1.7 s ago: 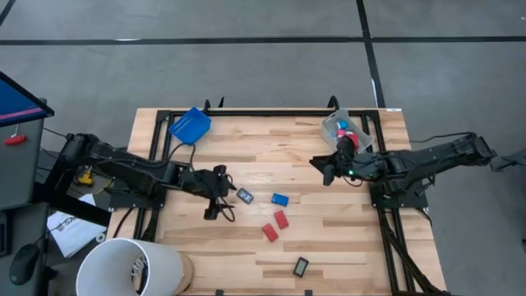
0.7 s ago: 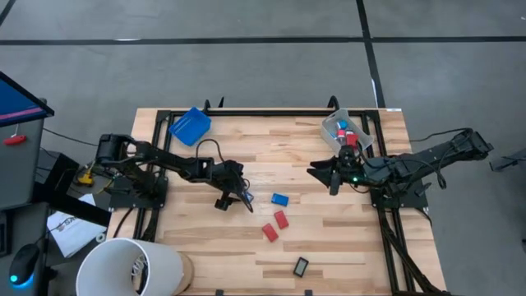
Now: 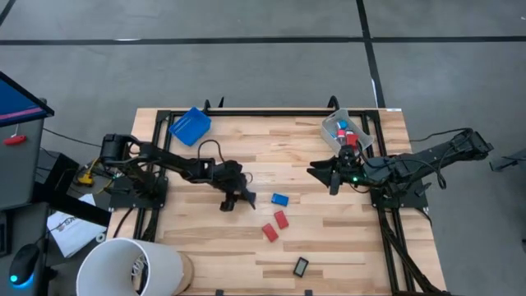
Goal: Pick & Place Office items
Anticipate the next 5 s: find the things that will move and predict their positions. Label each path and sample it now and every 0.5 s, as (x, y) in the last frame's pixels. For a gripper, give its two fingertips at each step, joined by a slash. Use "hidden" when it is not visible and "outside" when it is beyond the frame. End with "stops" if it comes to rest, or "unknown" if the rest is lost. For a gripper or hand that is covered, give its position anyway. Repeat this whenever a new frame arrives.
small black rectangular case: (247, 196) hidden hidden hidden hidden hidden hidden hidden (237, 138) stops
robot's left gripper: (247, 192)/(246, 199) (253, 155)/(256, 161) (227, 118)/(232, 115) (209, 118)/(212, 112) (199, 116)/(200, 109) (197, 112)/(197, 106) (196, 111)/(195, 104) (195, 111)/(194, 103) (197, 112)/(196, 104) (244, 127)/(250, 129) (255, 121)/(263, 130)

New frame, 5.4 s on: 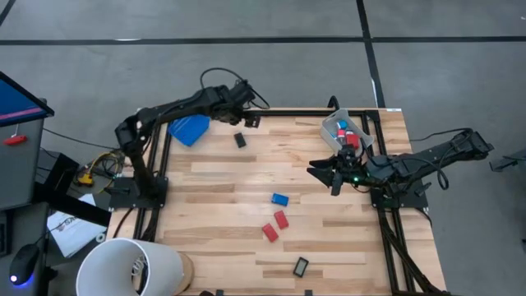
robot's left gripper: (237, 119)/(250, 122) (237, 132)/(250, 131) (236, 138)/(249, 135) (236, 154)/(249, 150) (236, 151)/(248, 146) (237, 151)/(248, 145) (263, 146)/(274, 149) (253, 106)/(261, 112) (251, 122)/(257, 131) (242, 123)/(248, 139) (238, 134)/(244, 149)

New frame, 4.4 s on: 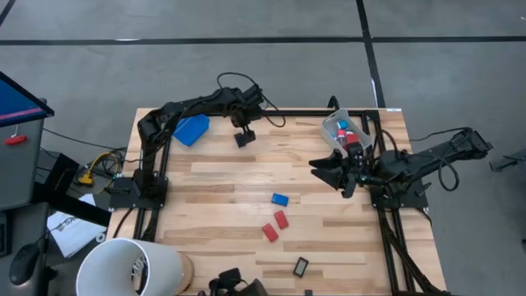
robot's left gripper: (244, 123)/(250, 138) (241, 130)/(247, 145) (238, 132)/(244, 147) (237, 134)/(243, 148) (238, 136)/(243, 148) (232, 124)/(245, 128) (203, 126)/(211, 114) (209, 122)/(209, 108) (209, 116)/(208, 102) (238, 95)/(238, 83) (248, 62)/(259, 60)

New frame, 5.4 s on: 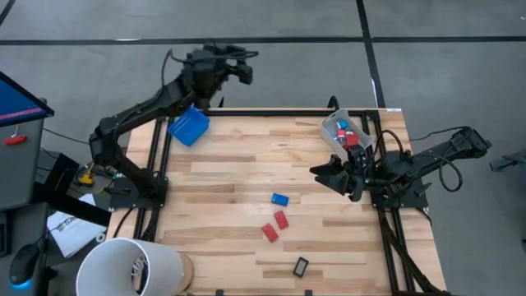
robot's left gripper: (230, 48)/(247, 53) (209, 42)/(228, 50) (208, 43)/(226, 49) (235, 86)/(248, 95) (218, 103)/(232, 100) (196, 132)/(203, 120) (200, 126)/(203, 112) (199, 123)/(201, 109) (195, 122)/(197, 108) (187, 116)/(190, 102) (181, 109)/(186, 93)

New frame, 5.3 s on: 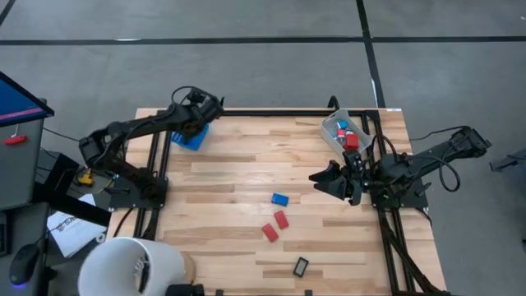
robot's left gripper: (188, 112)/(193, 97) (217, 117)/(226, 107) (250, 118)/(259, 112) (259, 137)/(271, 139) (252, 147)/(264, 153) (249, 172)/(256, 181) (259, 196)/(259, 208) (259, 206)/(257, 217) (247, 211)/(238, 222) (244, 201)/(241, 219) (264, 217)/(254, 232)
robot's right gripper: (314, 185)/(309, 178) (314, 185)/(309, 178) (313, 184)/(309, 177) (313, 184)/(309, 176) (313, 184)/(309, 177) (314, 179)/(309, 172) (314, 177)/(309, 169) (323, 202)/(316, 185) (320, 208)/(318, 193) (319, 202)/(319, 188) (318, 194)/(320, 182)

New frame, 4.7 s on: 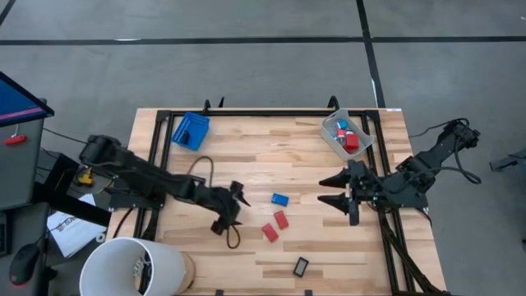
small red rectangular case: (270, 233) (270, 233) (270, 233) (270, 232) (272, 231) (261, 211) (246, 170) (224, 136) (199, 113) hidden hidden
robot's left gripper: (250, 206)/(242, 223) (268, 223)/(258, 236) (272, 218)/(265, 229) (273, 222)/(264, 233) (273, 225)/(267, 234) (256, 215)/(253, 223) (240, 174)/(245, 176) (228, 143)/(230, 139) (205, 118)/(206, 113) (195, 118)/(195, 112) (190, 120)/(189, 113)
robot's right gripper: (318, 198)/(319, 185) (318, 194)/(320, 182) (321, 198)/(321, 185) (320, 198)/(321, 185) (320, 198)/(321, 185) (321, 198)/(321, 185) (322, 195)/(322, 181) (323, 192)/(323, 178) (324, 192)/(324, 177) (326, 186)/(326, 172) (324, 181)/(325, 168)

